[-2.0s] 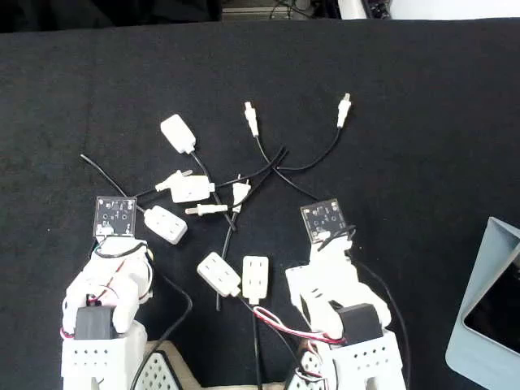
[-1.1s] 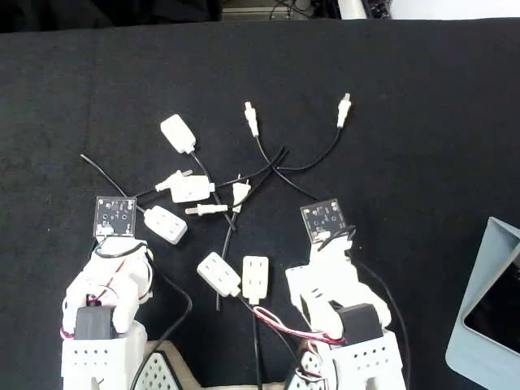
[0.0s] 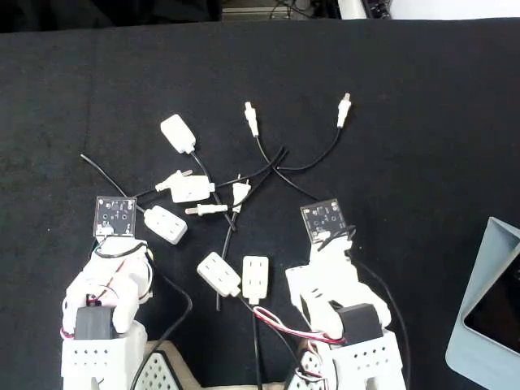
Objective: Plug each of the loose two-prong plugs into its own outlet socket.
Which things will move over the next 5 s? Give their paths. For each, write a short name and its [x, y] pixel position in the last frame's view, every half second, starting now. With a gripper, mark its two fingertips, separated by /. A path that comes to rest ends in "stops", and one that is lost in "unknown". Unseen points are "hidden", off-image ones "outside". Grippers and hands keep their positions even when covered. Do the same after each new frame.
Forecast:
white two-prong plug: [207, 210] [207, 210] [207, 210] [207, 210] [207, 210] [207, 210] [207, 210] [207, 210] [207, 209] [208, 207] [213, 201]
left gripper: [120, 255]/[127, 255] [125, 256]/[132, 256] [130, 256]/[136, 257] [131, 258]/[137, 259] [124, 257]/[130, 257] [116, 255]/[123, 255] [110, 253]/[117, 253] stops
right gripper: [299, 263]/[306, 262] [299, 263]/[306, 262] [299, 263]/[306, 262] [311, 232]/[318, 232] [277, 220]/[285, 222] [242, 208]/[252, 211] [215, 197]/[226, 201] [216, 191]/[228, 196] [218, 188]/[230, 193] [222, 188]/[232, 193] [232, 181]/[241, 186]

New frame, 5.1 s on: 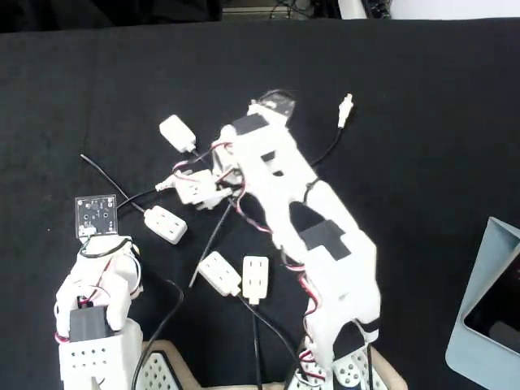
white two-prong plug: hidden [270, 187] hidden hidden hidden hidden hidden [290, 171] stops
white two-prong plug: [214, 199] [254, 205] [284, 226] [291, 240] [288, 241] [292, 241] [312, 237] [332, 232] [327, 242] [324, 247] [323, 251]
white two-prong plug: [254, 116] hidden [264, 128] [261, 130] [259, 128] [261, 128] [264, 127] stops
white two-prong plug: [345, 110] [352, 104] [355, 100] hidden [352, 100] [353, 100] [358, 102] [362, 103] stops
white outlet socket: [255, 278] [261, 279] [266, 279] [266, 280] [266, 280] [267, 280] [270, 280] stops
right gripper: [235, 180]/[243, 184] [275, 175]/[284, 176] [300, 178]/[309, 177] [303, 197]/[314, 194] [286, 224]/[301, 220] [289, 233]/[303, 230] [308, 236]/[321, 231] [327, 239]/[340, 233] [320, 246]/[334, 240] [317, 251]/[332, 244] [317, 254]/[330, 248]

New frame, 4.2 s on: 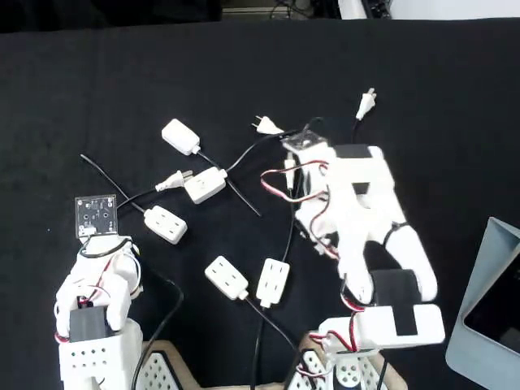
white two-prong plug: [324, 245] [323, 249] [323, 252] [322, 255] [324, 250] hidden [216, 215] [202, 229] [212, 229] [234, 206] [247, 194]
left gripper: [110, 253]/[117, 253] [110, 253]/[117, 253] [110, 253]/[117, 253] [110, 253]/[117, 253] [113, 242]/[119, 242] [112, 205]/[118, 204] [124, 172]/[130, 171] [163, 175]/[169, 175] [175, 185]/[181, 185] [130, 190]/[135, 191] [123, 200]/[128, 205]
right gripper: [317, 249]/[332, 242] [317, 252]/[331, 246] [317, 255]/[330, 249] [317, 258]/[328, 253] [307, 240]/[318, 234] [263, 217]/[272, 212] [212, 223]/[222, 216] [199, 236]/[208, 228] [208, 234]/[217, 228] [228, 211]/[239, 207] [240, 199]/[253, 196]

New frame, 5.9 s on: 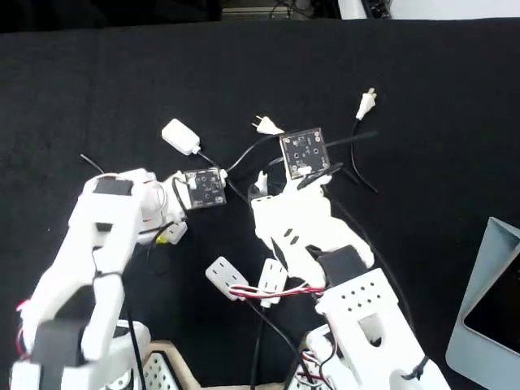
white two-prong plug: [262, 184] [264, 183] [267, 182] [270, 180] [270, 180] [270, 183] [272, 188] [275, 189] [279, 188] [265, 190] [241, 194]
white outlet socket: [166, 224] [168, 222] [170, 220] [172, 218] [183, 210] [190, 218] [194, 236] [196, 243] [200, 234] [202, 228] [201, 227]
white outlet socket: [205, 184] [206, 182] [207, 179] [208, 176] stops
left gripper: [158, 223]/[161, 241] [166, 217]/[171, 233] [175, 212]/[182, 225] [184, 207]/[193, 216] [174, 185]/[181, 191] [173, 191]/[179, 196] [178, 215]/[184, 221] [189, 239]/[195, 261] [197, 233]/[203, 249] [191, 228]/[195, 238] [177, 230]/[180, 238]
right gripper: [254, 190]/[267, 187] [257, 189]/[270, 186] [260, 188]/[273, 185] [262, 187]/[275, 184] [262, 187]/[275, 184] [263, 190]/[276, 186] [264, 194]/[277, 191] [267, 195]/[280, 192] [272, 194]/[285, 191] [258, 196]/[271, 192] [234, 200]/[247, 195]

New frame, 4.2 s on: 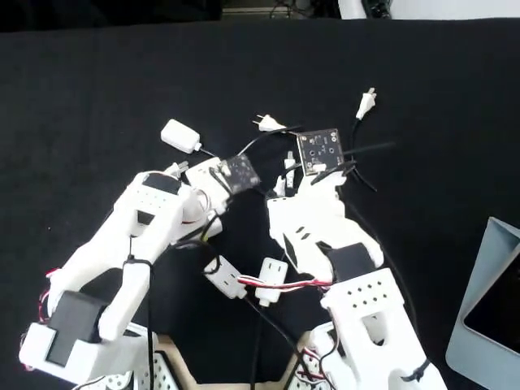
white two-prong plug: [279, 188] [255, 191] [231, 195] [206, 199] [208, 201] [209, 203] [211, 205] [213, 207] [216, 209] hidden hidden
left gripper: [199, 227]/[204, 238] [185, 229]/[189, 238] [171, 230]/[174, 238] [157, 232]/[158, 237] stops
right gripper: [272, 194]/[285, 191] [248, 198]/[261, 193] [224, 201]/[237, 196] [201, 205]/[213, 198] [202, 207]/[214, 200] [203, 209]/[216, 202] [205, 211]/[218, 204] stops

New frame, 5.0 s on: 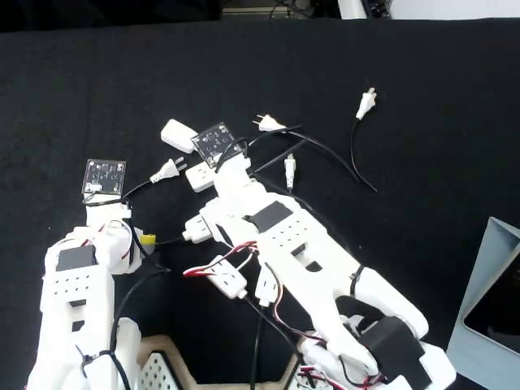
white outlet socket: [201, 227] [202, 226] [202, 226] [203, 227] [206, 149] [232, 89] [234, 93] stops
right gripper: [209, 213]/[221, 206] [209, 214]/[221, 207] [209, 215]/[222, 208] [210, 216]/[223, 210] [214, 139]/[226, 133] [240, 83]/[253, 80] [246, 87]/[266, 83] [300, 111]/[319, 108] [290, 136]/[308, 132] [301, 132]/[310, 130] [300, 136]/[309, 134]

